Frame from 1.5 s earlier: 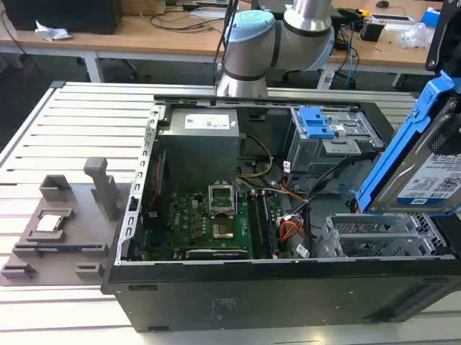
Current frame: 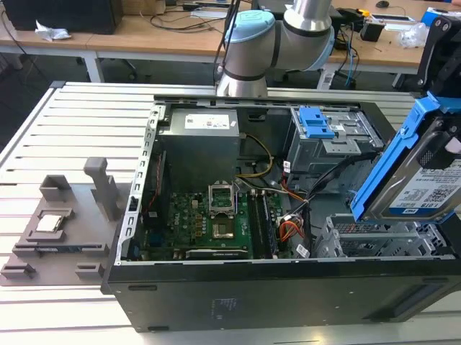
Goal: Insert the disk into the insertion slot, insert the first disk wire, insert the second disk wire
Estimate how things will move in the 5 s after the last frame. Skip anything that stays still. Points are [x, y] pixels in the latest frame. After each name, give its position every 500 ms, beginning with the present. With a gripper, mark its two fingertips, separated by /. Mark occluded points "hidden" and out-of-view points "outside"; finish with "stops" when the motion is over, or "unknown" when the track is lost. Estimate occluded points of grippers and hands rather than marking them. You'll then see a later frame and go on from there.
hard disk in blue caddy: [434, 163] [431, 167] [429, 170] [426, 173] [424, 176] [422, 179] [419, 182] [417, 185] [416, 186] [415, 188] [413, 190]
gripper: [418, 141]/[433, 160] [416, 144]/[430, 163] [413, 148]/[427, 168] [410, 153]/[423, 172] [408, 156]/[421, 175] [406, 159]/[419, 178] [402, 164]/[415, 183] [401, 166]/[413, 185] [400, 168]/[412, 187] [398, 170]/[411, 189] [397, 172]/[409, 191]

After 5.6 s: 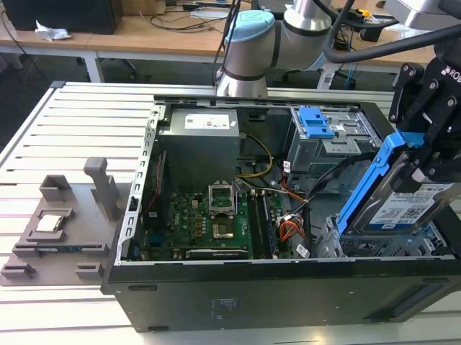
hard disk in blue caddy: [410, 185] [406, 180] [405, 180] [403, 183] [400, 187] [396, 191] [393, 195] [383, 210] [374, 225] [364, 240] [356, 252]
gripper: [393, 166]/[405, 184] [389, 160]/[400, 178] [388, 161]/[399, 178] [387, 164]/[397, 182] [384, 169]/[395, 186] [382, 173]/[392, 190] [380, 176]/[390, 193] [378, 179]/[387, 197] [376, 181]/[386, 199] [376, 181]/[386, 200] [375, 177]/[389, 203]

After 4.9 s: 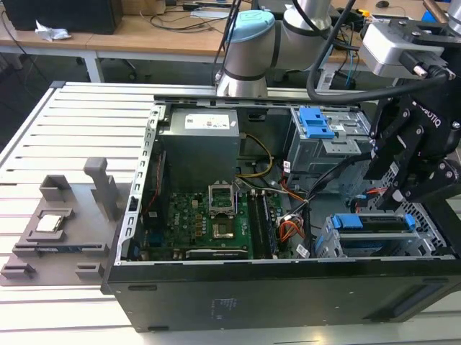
gripper: [375, 177]/[389, 203] [378, 186]/[383, 195] [381, 190]/[381, 191] [381, 190]/[381, 191] [383, 190]/[383, 191] [397, 189]/[397, 190] [403, 189]/[403, 190] [402, 192]/[402, 192] [399, 196]/[399, 196] [398, 200]/[398, 200] [406, 199]/[407, 200]

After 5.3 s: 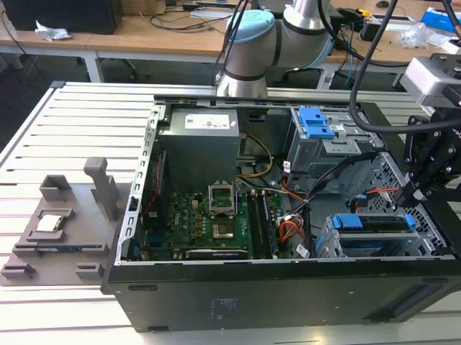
gripper: [408, 200]/[408, 200] [408, 200]/[408, 200] [408, 200]/[408, 200] [405, 196]/[410, 205] [402, 192]/[410, 204] [396, 181]/[403, 193] [394, 179]/[402, 190] [396, 180]/[405, 192] [397, 179]/[406, 190] [398, 179]/[407, 189] [402, 182]/[412, 192]

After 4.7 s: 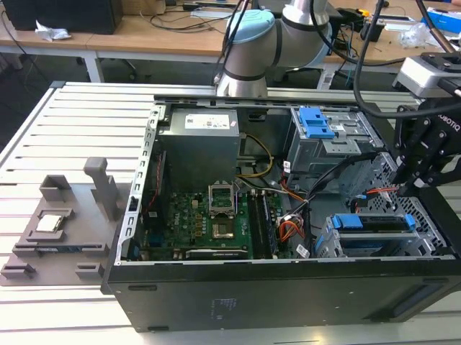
red and orange disk power wire: [375, 192] [375, 192] [375, 192] [375, 192] [375, 192] [375, 192] [362, 192] [357, 192] stops
gripper: [399, 180]/[409, 190] [403, 183]/[413, 193] [404, 184]/[414, 194] [406, 186]/[411, 192] [407, 187]/[410, 191] [406, 187]/[409, 191] [386, 188]/[390, 191] [378, 188]/[381, 192] stops

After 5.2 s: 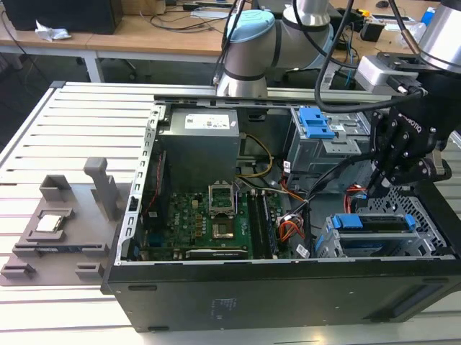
red and orange disk power wire: [355, 191] [356, 191] [360, 192] [364, 193] [367, 195] [369, 198] [370, 199] [370, 200] stops
gripper: [377, 188]/[379, 191] [378, 188]/[380, 191] [387, 187]/[390, 191] [390, 190]/[393, 193] [393, 194]/[395, 198] [395, 198]/[397, 202] [395, 200]/[398, 204] [395, 203]/[398, 206] [395, 203]/[397, 207] [396, 209]/[398, 213] [394, 207]/[396, 211]

